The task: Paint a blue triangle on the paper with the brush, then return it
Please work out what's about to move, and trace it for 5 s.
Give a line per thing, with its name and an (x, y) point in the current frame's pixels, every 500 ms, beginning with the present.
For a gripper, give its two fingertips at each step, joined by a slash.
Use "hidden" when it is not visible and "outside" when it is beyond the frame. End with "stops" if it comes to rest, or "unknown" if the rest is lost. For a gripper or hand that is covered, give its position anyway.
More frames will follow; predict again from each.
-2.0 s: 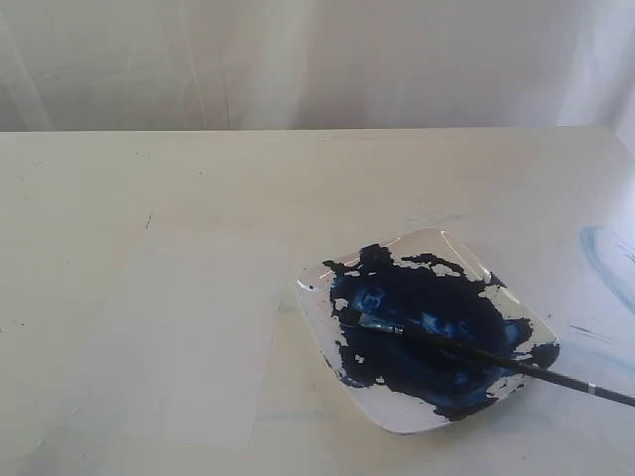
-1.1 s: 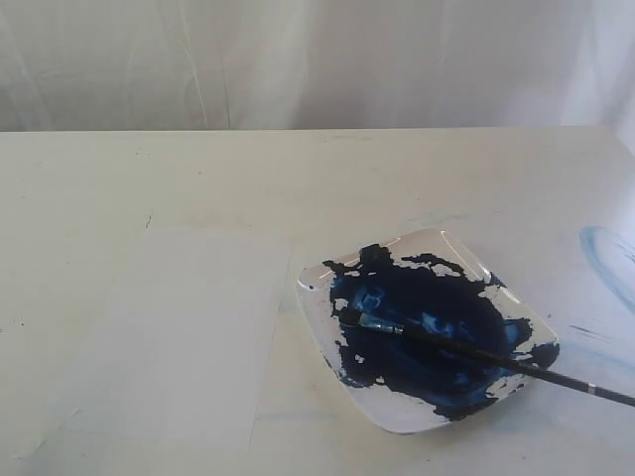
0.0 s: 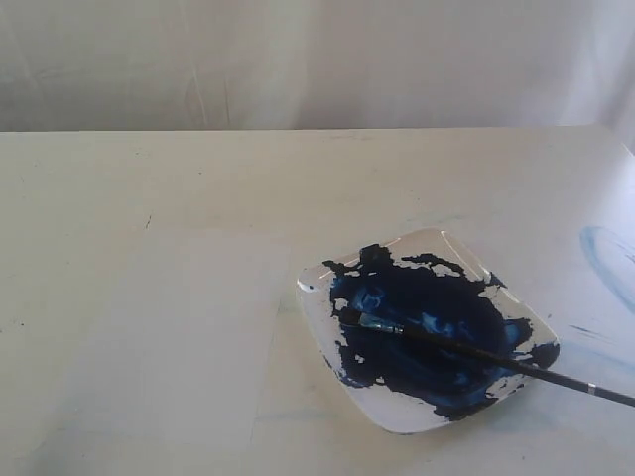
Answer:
robot's left gripper: outside outside outside (116, 359)/(118, 360) (121, 367)/(124, 368) (120, 391)/(123, 392) (114, 406)/(116, 407) (107, 413)/(109, 414) stops
robot's right gripper: outside outside outside outside outside outside outside (630, 345)/outside (607, 335)/(626, 403) (592, 350)/(600, 419) (599, 362)/(603, 428)

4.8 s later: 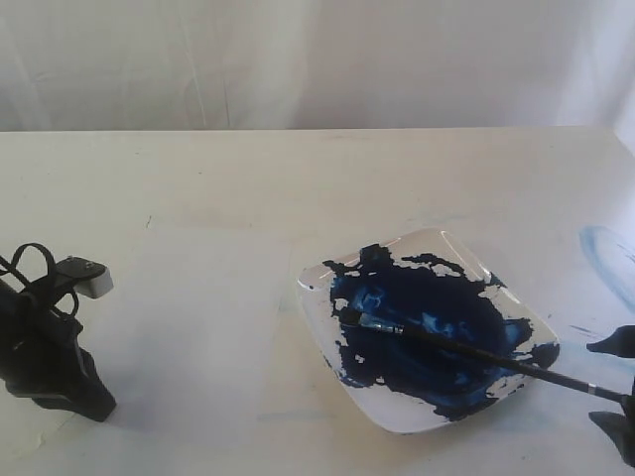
black paintbrush: (492, 359) (492, 359) (492, 359) (492, 358) (493, 352) (493, 349) (494, 345) (494, 343) (494, 344) (501, 283) (509, 221)
robot's right gripper: (600, 351)/(604, 419) (596, 354)/(600, 420) (585, 347)/(591, 407) (584, 354)/(589, 407) (592, 351)/(595, 393) (591, 358)/(595, 398) (577, 344)/(581, 383) (573, 353)/(578, 392) (581, 350)/(584, 378) (583, 354)/(584, 371) (600, 321)/(601, 333)

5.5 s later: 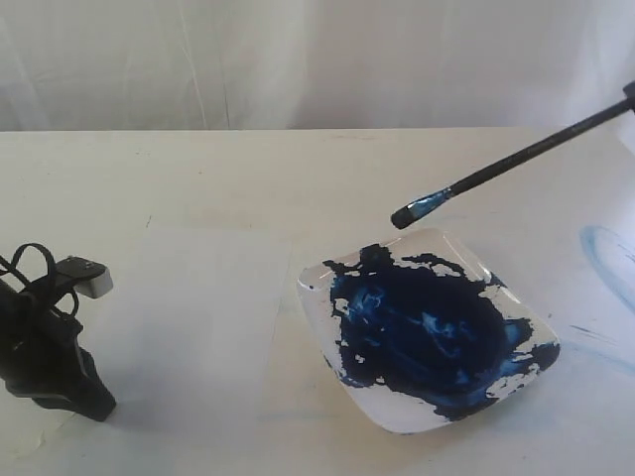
black paintbrush: (516, 160) (488, 152) (461, 143) (452, 157) (449, 164) (443, 151) (464, 180) (474, 146) (471, 134) (446, 127) (372, 104)
robot's right gripper: (633, 94)/outside (496, 16)/(507, 15) (461, 70)/(471, 68) (456, 93)/(466, 92) (457, 103)/(467, 102) (450, 86)/(460, 86) (470, 118)/(480, 119) (475, 59)/(486, 59) (479, 67)/(489, 66) (457, 50)/(467, 49) outside

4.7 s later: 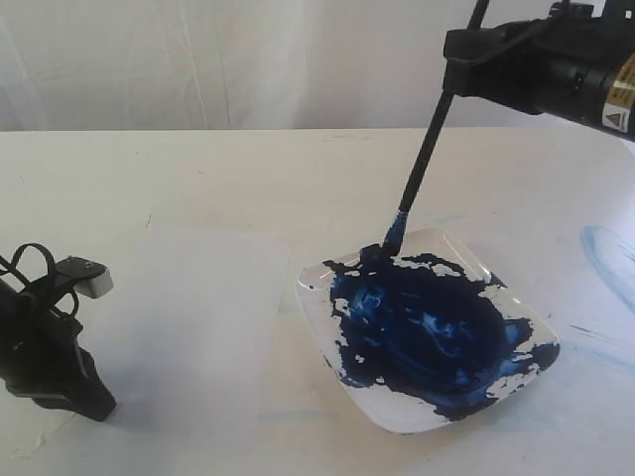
black paintbrush: (436, 124) (330, 91) (254, 117) (214, 135) (193, 142) (186, 142) (180, 144) (175, 154) (171, 166) (165, 167) (165, 181)
robot's left gripper: (107, 413)/(109, 414) (107, 413)/(109, 414) (102, 413)/(105, 414) (84, 394)/(87, 395) (83, 399)/(85, 400) (78, 410)/(81, 411) (78, 405)/(81, 407) stops
robot's right gripper: (446, 42)/(456, 41) outside (247, 29)/(258, 27) (200, 62)/(210, 60) (180, 67)/(190, 64) (169, 77)/(178, 74) (164, 77)/(174, 73) (156, 91)/(166, 88) (159, 101)/(168, 98) (146, 91)/(156, 89) (156, 121)/(165, 119)

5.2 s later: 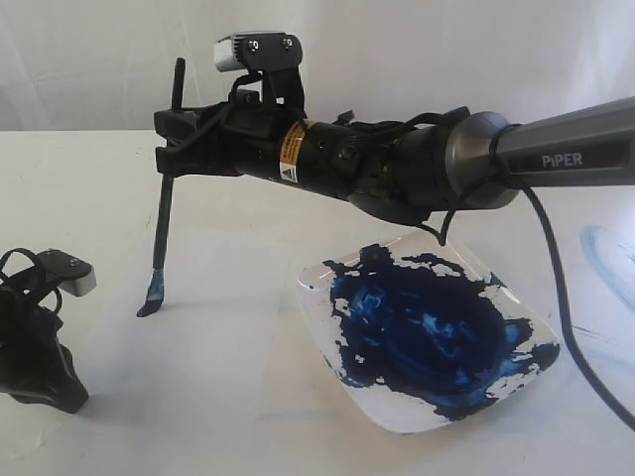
black paintbrush: (166, 187) (196, 176) (220, 164) (211, 124) (182, 139) (172, 156) (167, 172) (171, 188) (175, 189) (184, 187) (190, 184)
robot's right gripper: (156, 121)/(165, 119) (190, 113)/(199, 111) (217, 103)/(226, 102) (216, 41)/(226, 40) (154, 55)/(167, 55) (171, 87)/(184, 88) (164, 102)/(176, 103) (170, 118)/(181, 119) (169, 124)/(181, 125) (183, 124)/(194, 125) (185, 123)/(196, 123)

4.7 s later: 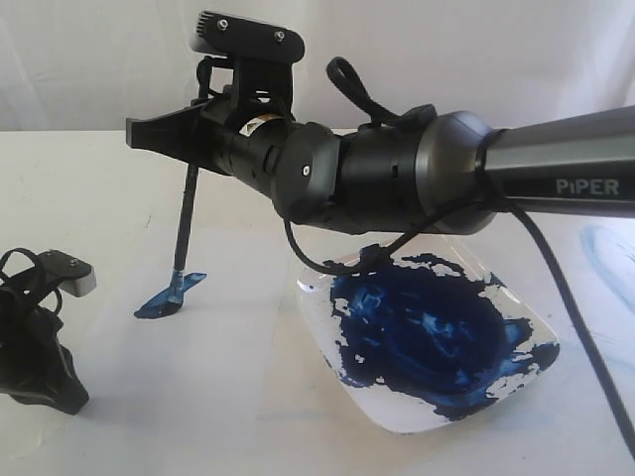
black paintbrush: (190, 184) (191, 184) (195, 183) (205, 179) (210, 177) (218, 175) (227, 166) (222, 137) (205, 176) (196, 182) (187, 188)
robot's right gripper: (185, 121)/(197, 121) (185, 123)/(196, 123) (192, 119)/(203, 119) (198, 116)/(210, 116) (199, 112)/(211, 112) (211, 118)/(222, 118) (218, 104)/(229, 104) (214, 69)/(227, 70) (206, 105)/(217, 107) (187, 104)/(199, 106) (185, 119)/(196, 120)

